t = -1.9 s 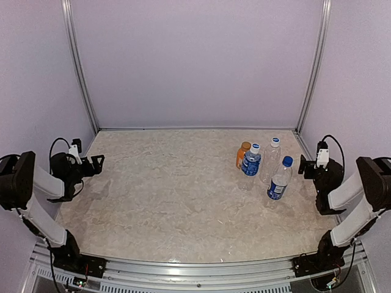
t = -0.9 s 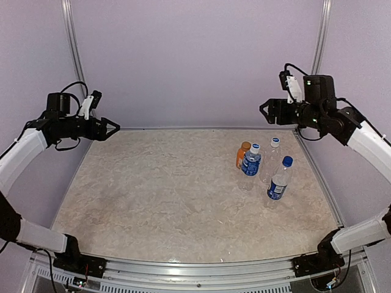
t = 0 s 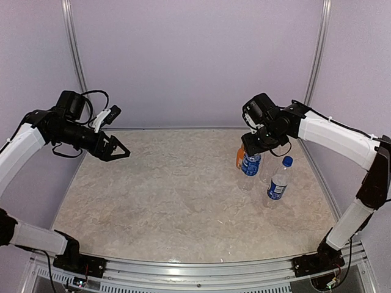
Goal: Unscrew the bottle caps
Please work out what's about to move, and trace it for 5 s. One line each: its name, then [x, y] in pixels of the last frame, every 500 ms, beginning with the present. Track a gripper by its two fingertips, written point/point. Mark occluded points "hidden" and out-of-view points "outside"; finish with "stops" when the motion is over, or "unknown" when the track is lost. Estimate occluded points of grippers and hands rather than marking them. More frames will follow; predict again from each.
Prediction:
clear Pocari Sweat bottle with blue label: [249, 168] [231, 171] [175, 158] [134, 145] [131, 141] [127, 137] [124, 132] [124, 132] [124, 131] [115, 135] [108, 156]
white cap with blue logo: hidden [233, 150] [195, 136] [163, 123] [161, 121] [159, 131] [157, 130] [157, 130] [158, 130] [149, 129] [143, 149]
robot's left gripper: [116, 147]/[129, 154] [115, 149]/[128, 156] [107, 147]/[116, 169] [115, 146]/[126, 174] [120, 145]/[127, 162] [112, 130]/[118, 148] [109, 118]/[113, 136] [109, 118]/[114, 136] [110, 118]/[114, 136] [104, 125]/[109, 145] [97, 164]/[97, 184]
robot's right gripper: [246, 149]/[260, 145] [244, 152]/[251, 150] [184, 133]/[188, 132] [154, 124]/[158, 123] [153, 121]/[157, 120] [155, 123]/[170, 122] [151, 133]/[158, 134] [155, 130]/[161, 131] [157, 128]/[161, 129] [149, 131]/[152, 129] [137, 170]/[139, 159]

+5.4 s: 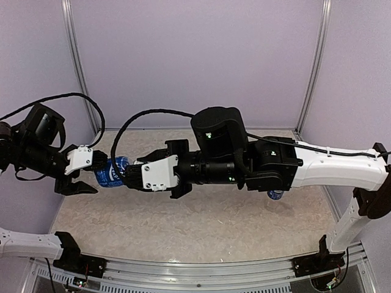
clear Pocari Sweat bottle with blue label: [103, 173] [119, 144] [124, 131] [122, 130] [116, 145] [110, 183] [111, 181] [112, 169] [123, 131] stops
white cap with blue logo: [139, 166] [152, 136] [156, 124] [154, 123] [150, 139] [144, 185] [146, 180] [148, 165] [157, 125] stops
robot's left gripper: [97, 171]/[96, 191] [109, 141]/[113, 160] [107, 120]/[113, 139] [107, 120]/[113, 138] [102, 135]/[106, 155] [104, 179]/[101, 200] [107, 181]/[104, 201] [105, 159]/[107, 179] [106, 120]/[112, 138] stops
robot's right gripper: [140, 175]/[139, 163] [160, 150]/[175, 122] [158, 133]/[166, 133] [154, 124]/[157, 125] [144, 139]/[147, 134] [148, 192]/[147, 181] [153, 192]/[151, 183] [152, 187]/[160, 142] [162, 118]/[179, 114] [152, 129]/[162, 129] [155, 124]/[161, 124]

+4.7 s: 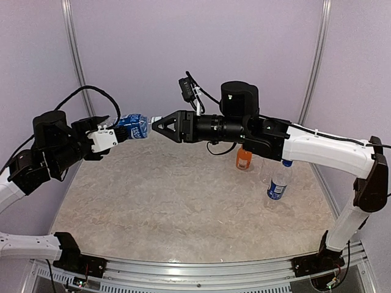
clear Pocari Sweat bottle with blue label: [122, 128] [121, 128] [105, 155] [107, 188] [105, 186] [110, 168] [119, 141] [117, 139] [115, 155] [112, 178] [103, 146]
white cap with blue logo: [156, 123] [155, 121] [143, 150] [142, 190] [141, 187] [146, 166] [153, 136] [151, 134] [162, 142] [186, 159] hidden
robot's left gripper: [107, 117]/[113, 135] [106, 117]/[112, 135] [100, 146]/[102, 166] [102, 180]/[100, 200] [101, 179]/[99, 198] [102, 167]/[102, 187] [106, 132]/[111, 150] [105, 130]/[110, 148] [105, 136]/[109, 154] [102, 185]/[101, 202] [93, 145]/[99, 159]
robot's right gripper: [154, 126]/[162, 126] [156, 121]/[159, 122] [140, 158]/[143, 149] [147, 192]/[144, 184] [146, 191]/[142, 181] [149, 194]/[148, 153] [150, 117]/[171, 101] [152, 135]/[160, 130] [152, 143]/[156, 139] [194, 152]/[197, 142] [183, 173]/[187, 169]

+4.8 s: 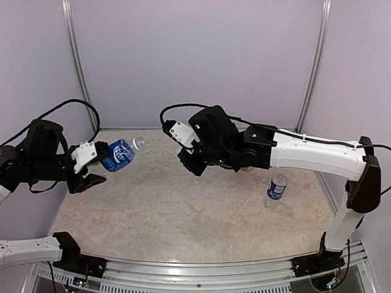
clear Pocari Sweat bottle with blue label: [111, 159] [84, 118] [84, 121] [86, 126] [87, 128] [89, 131] [129, 142] [174, 155] [177, 156] stops
robot's left gripper: [99, 163]/[104, 179] [87, 139]/[91, 151] [89, 142]/[92, 156] [90, 145]/[93, 160] [91, 146]/[94, 162] [92, 148]/[95, 163] [89, 158]/[103, 179] [84, 170]/[100, 173] [79, 169]/[95, 167] [79, 169]/[95, 167] [74, 168]/[90, 166]
robot's right gripper: [181, 156]/[185, 150] [187, 200]/[191, 196] [181, 208]/[195, 194] [155, 115]/[167, 99] [89, 108]/[102, 87] [92, 102]/[97, 94] [136, 120]/[142, 115] [168, 139]/[174, 135] [167, 141]/[177, 134] [160, 137]/[181, 124] [225, 107]/[248, 101]

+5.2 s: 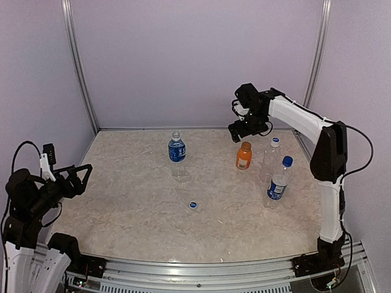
small orange bottle: [244, 157] [242, 157] [243, 153] [177, 97] [118, 136] [107, 134] [107, 130] [110, 128] [107, 137] [103, 173] [101, 185]
orange-brown cap: [246, 145] hidden hidden [194, 89] [133, 126] [123, 122] [123, 123] [129, 129] [127, 137] [123, 172] [133, 183]
robot's left gripper: [74, 168]/[90, 166] [74, 168]/[90, 166] [75, 168]/[90, 167] [73, 139]/[92, 159] [97, 123]/[111, 157] [102, 128]/[110, 147] [98, 119]/[106, 138] [99, 111]/[106, 128] [99, 112]/[106, 129] [101, 170]/[101, 193] [100, 182]/[99, 204]
robot's right gripper: [233, 140]/[254, 132] [239, 150]/[250, 146] [240, 144]/[248, 142] [190, 81]/[200, 77] [126, 133]/[134, 127] [117, 127]/[124, 122] [121, 137]/[138, 128] [124, 127]/[136, 124] [125, 129]/[131, 128] [120, 189]/[120, 173] [131, 194]/[126, 181]

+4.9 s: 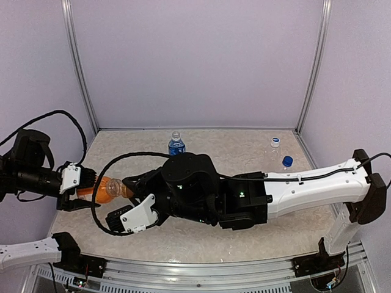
small orange bottle: [102, 189] [94, 151] [86, 145] [86, 147] [85, 156] [84, 164] [85, 167] [86, 166] [150, 153] [210, 144] [210, 153]
orange-brown cap: [127, 190] [177, 130] hidden [214, 197] stops
robot's left gripper: [100, 183]/[99, 205] [91, 151]/[100, 166] [85, 149]/[95, 160] [85, 150]/[95, 161] [90, 157]/[96, 173] [92, 165]/[94, 184] [93, 166]/[95, 185] [93, 164]/[95, 183] [98, 174]/[104, 199] [89, 173]/[103, 179] [79, 169]/[95, 169]
robot's right gripper: [130, 194]/[126, 181] [173, 137]/[180, 127] [205, 188]/[212, 183] [209, 201]/[218, 194] [181, 174]/[197, 161] [94, 140]/[106, 108] [84, 154]/[88, 128] [86, 153]/[87, 145] [143, 142]/[150, 134] [210, 135]/[218, 132] [201, 151]/[209, 149]

